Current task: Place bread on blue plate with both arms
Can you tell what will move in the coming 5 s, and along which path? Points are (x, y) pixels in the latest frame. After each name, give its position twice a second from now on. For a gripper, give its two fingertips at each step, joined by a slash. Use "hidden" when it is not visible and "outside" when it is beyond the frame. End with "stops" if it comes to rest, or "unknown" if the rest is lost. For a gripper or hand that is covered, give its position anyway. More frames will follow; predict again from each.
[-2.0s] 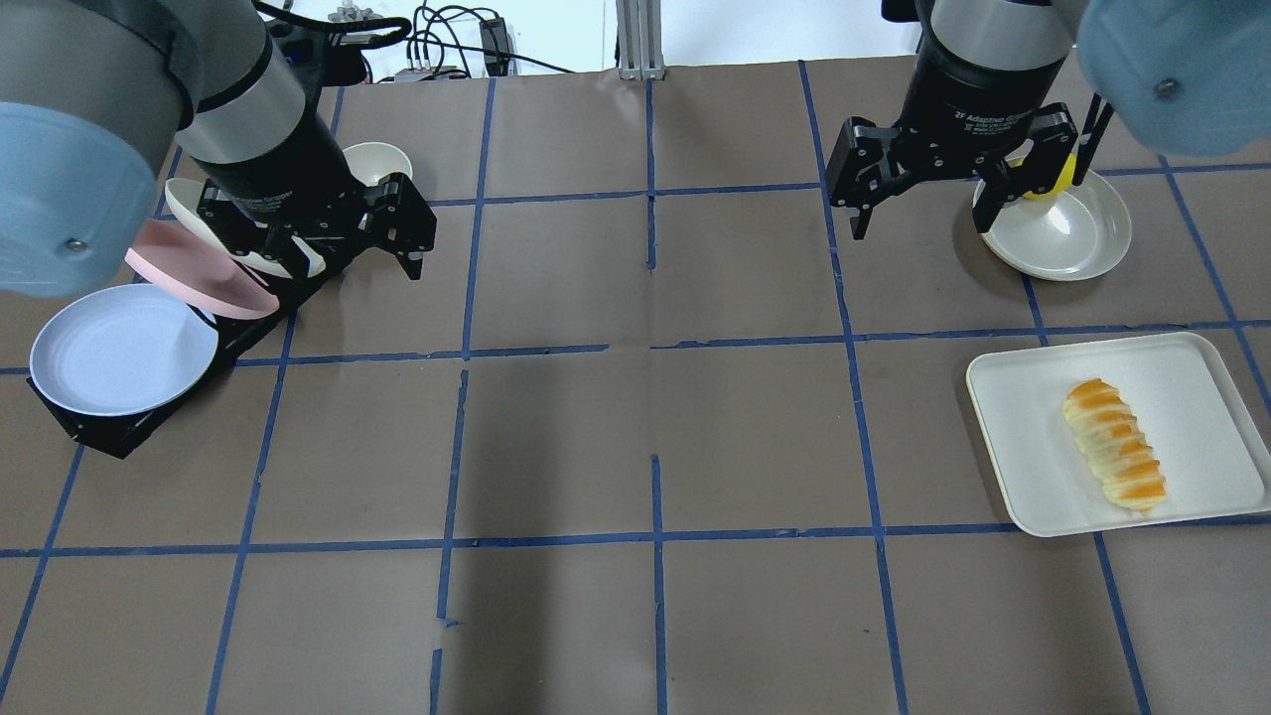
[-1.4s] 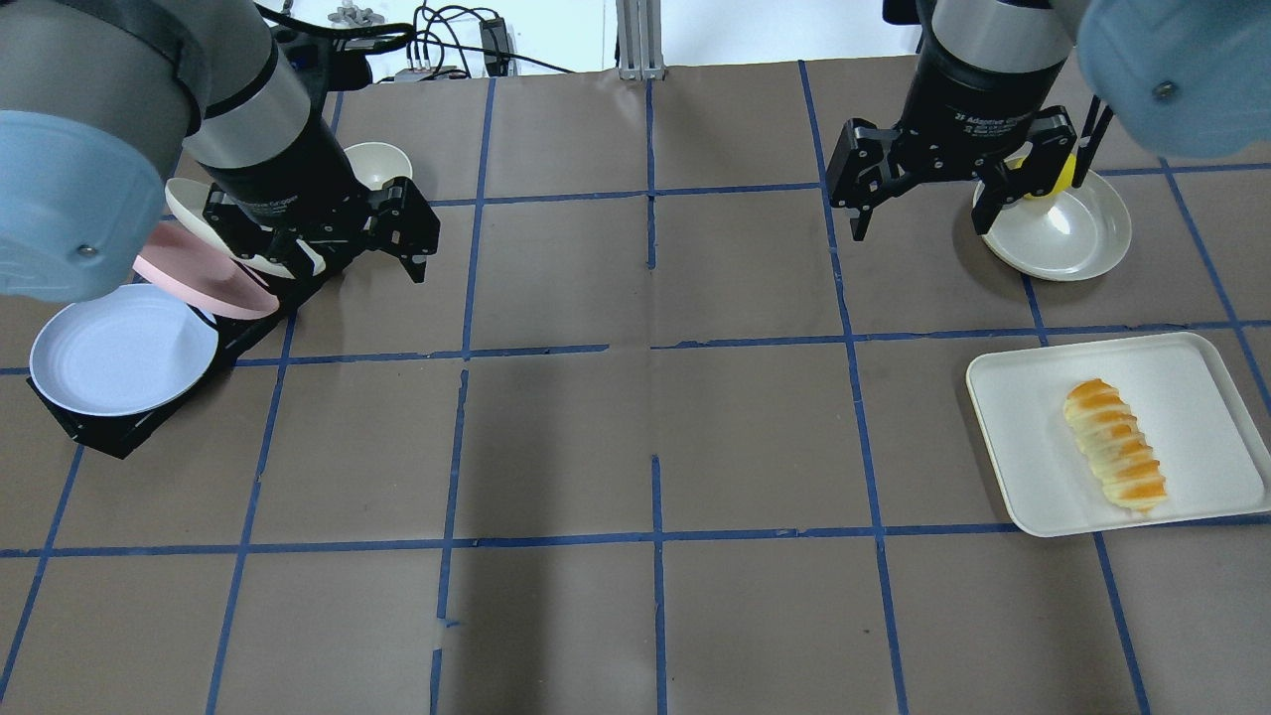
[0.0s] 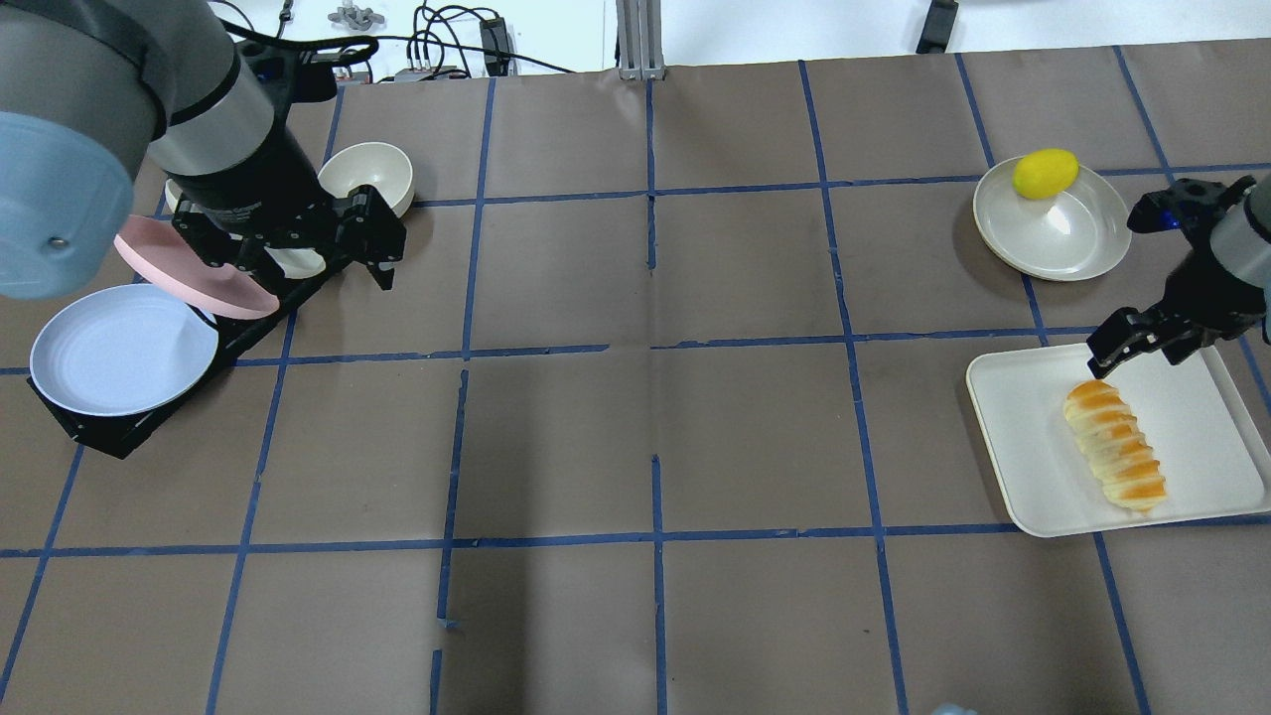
long golden bread: (1114, 443) (1114, 443) (1114, 443) (1114, 444) (1112, 446) (1116, 442) (1158, 402) (1178, 336) (1190, 263) (1136, 224) (1040, 234)
robot's left gripper: (284, 285)/(385, 282) (127, 299)/(219, 302) outside/(41, 326) outside outside outside (25, 298)/(72, 308) (43, 294)/(88, 304) (54, 293)/(97, 302) (62, 301)/(102, 309) (69, 325)/(92, 330)
robot's right gripper: (1097, 369)/(1168, 357) (1090, 414)/(1154, 401) (1085, 438)/(1145, 424) (1085, 447)/(1145, 435) (1092, 451)/(1126, 444) (1108, 445)/(1115, 444) (1144, 408)/(1151, 407) (1233, 323)/(1241, 321) (1248, 247)/(1258, 245) (1125, 222)/(1136, 221) (1029, 227)/(1040, 227)

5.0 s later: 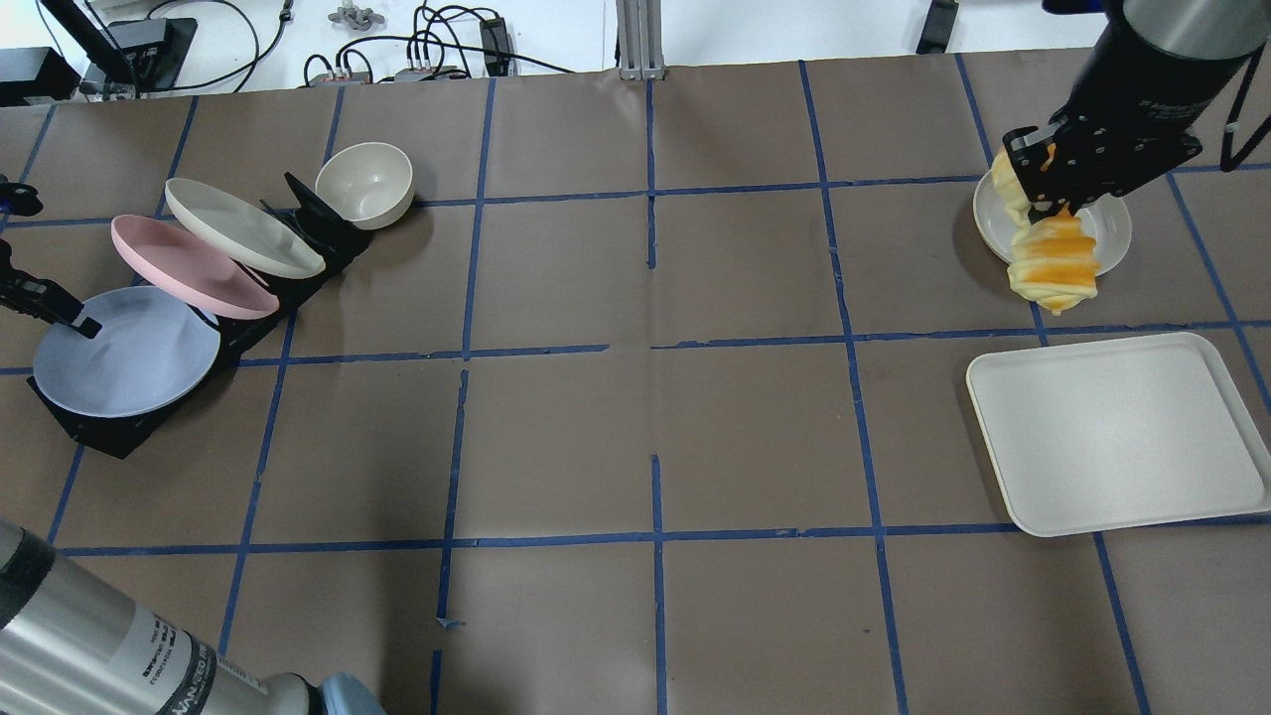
long golden bread: (1045, 232) (986, 258) (961, 271) (961, 276) (963, 278) (963, 282) (963, 282) (963, 282) (963, 282) (963, 282) (919, 289)
blue plate: (123, 350) (129, 357) (111, 360) (76, 361) (13, 360) (120, 325) (374, 315) (552, 327) (644, 340) (656, 354) (655, 360)
robot's left gripper: (69, 324)/(92, 329) (73, 326)/(85, 328) (72, 323)/(75, 323) (18, 325)/(20, 326) outside (17, 280)/(20, 281) (290, 258)/(294, 259) (491, 291)/(494, 292) (577, 299)/(580, 299) (599, 304)/(608, 306) (552, 245)/(598, 256)
robot's right gripper: (1035, 225)/(1046, 225) (961, 258)/(971, 257) (951, 268)/(961, 267) (952, 273)/(962, 272) (952, 275)/(962, 274) (952, 279)/(963, 278) (952, 281)/(963, 280) (952, 281)/(963, 280) (952, 282)/(962, 281) stops

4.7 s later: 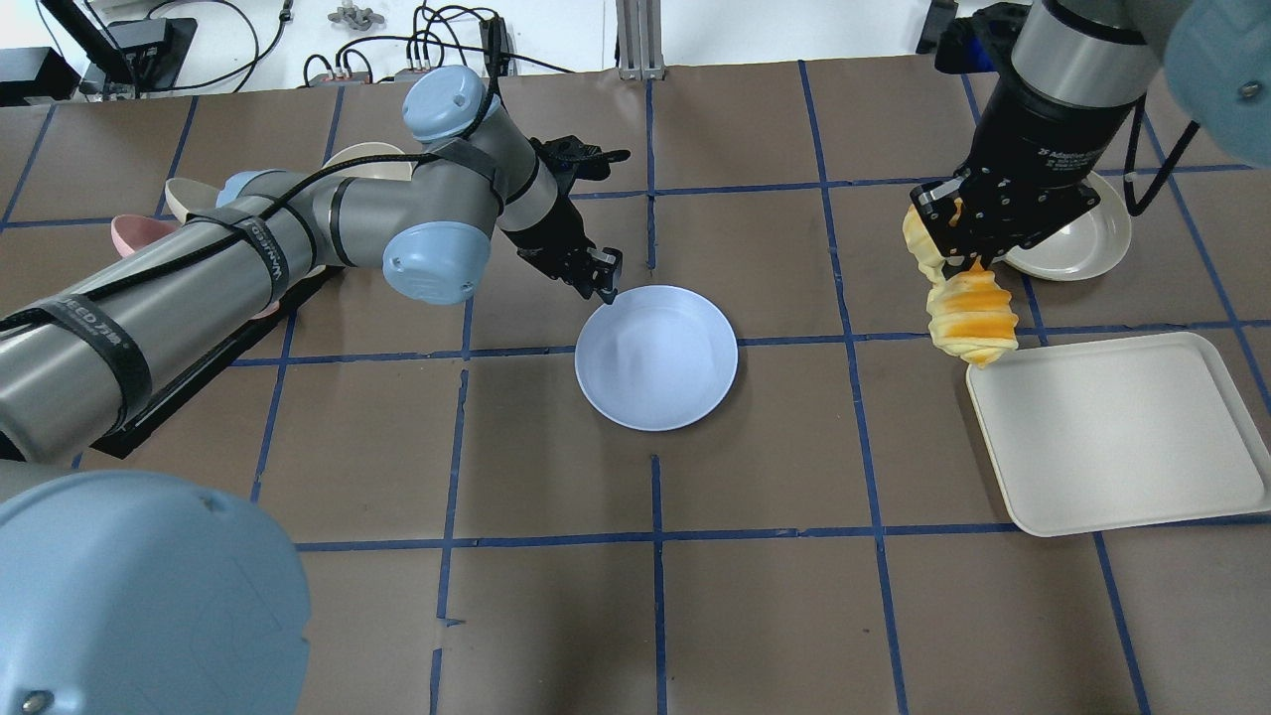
long golden bread: (963, 282) (895, 293) (827, 305) (753, 333) (702, 357) (677, 372) (671, 376) (665, 380) (651, 383) stops
robot's left gripper: (595, 291)/(610, 295) (500, 218)/(565, 236) (321, 194)/(413, 216) (266, 246)/(373, 252) (278, 253)/(384, 254) (291, 252)/(395, 250) (290, 252)/(395, 249) (291, 252)/(396, 248) (289, 249)/(394, 246) (287, 240)/(393, 236) (286, 235)/(392, 232)
robot's right gripper: (951, 281)/(961, 280) (925, 281)/(936, 281) (829, 287)/(838, 288) (752, 316)/(760, 317) (693, 342)/(701, 342) (671, 359)/(679, 359) (669, 363)/(676, 363) (661, 370)/(688, 371) (642, 366)/(711, 372) (651, 314)/(726, 322) (751, 207)/(833, 222)

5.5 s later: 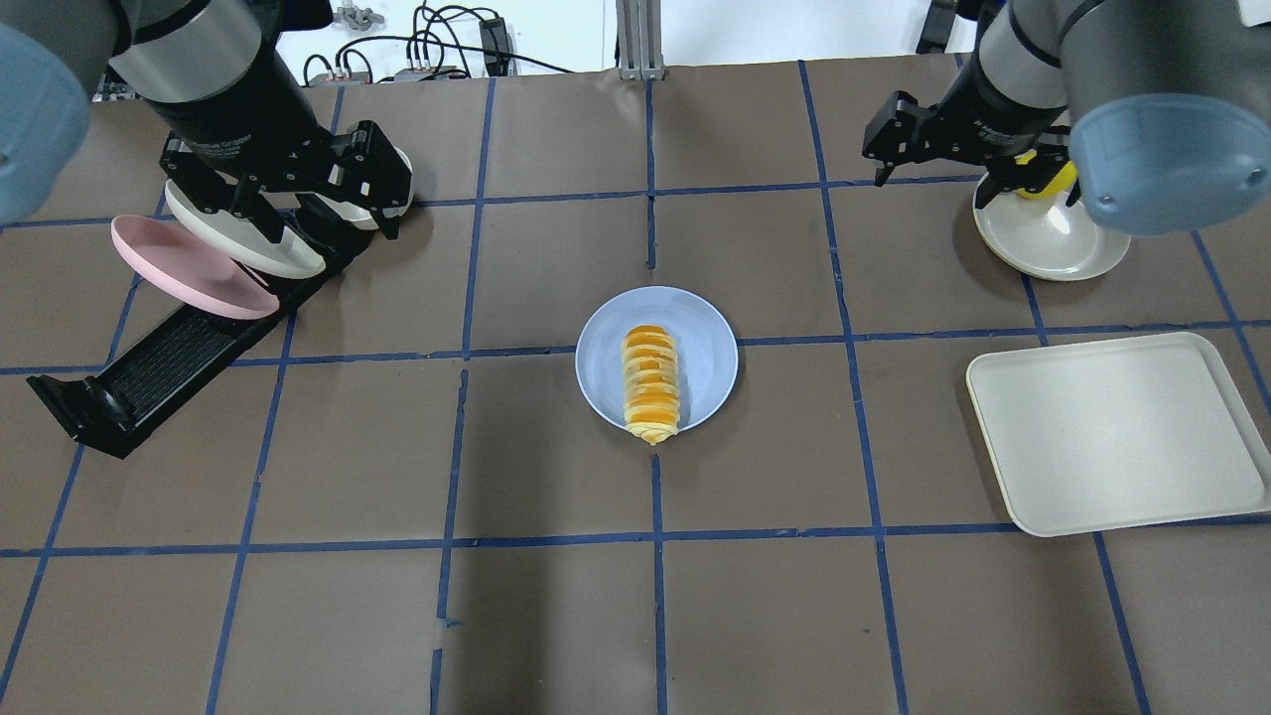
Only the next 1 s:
robot's right gripper: (883, 180)/(975, 201) (914, 239)/(1021, 255) (861, 269)/(970, 276)

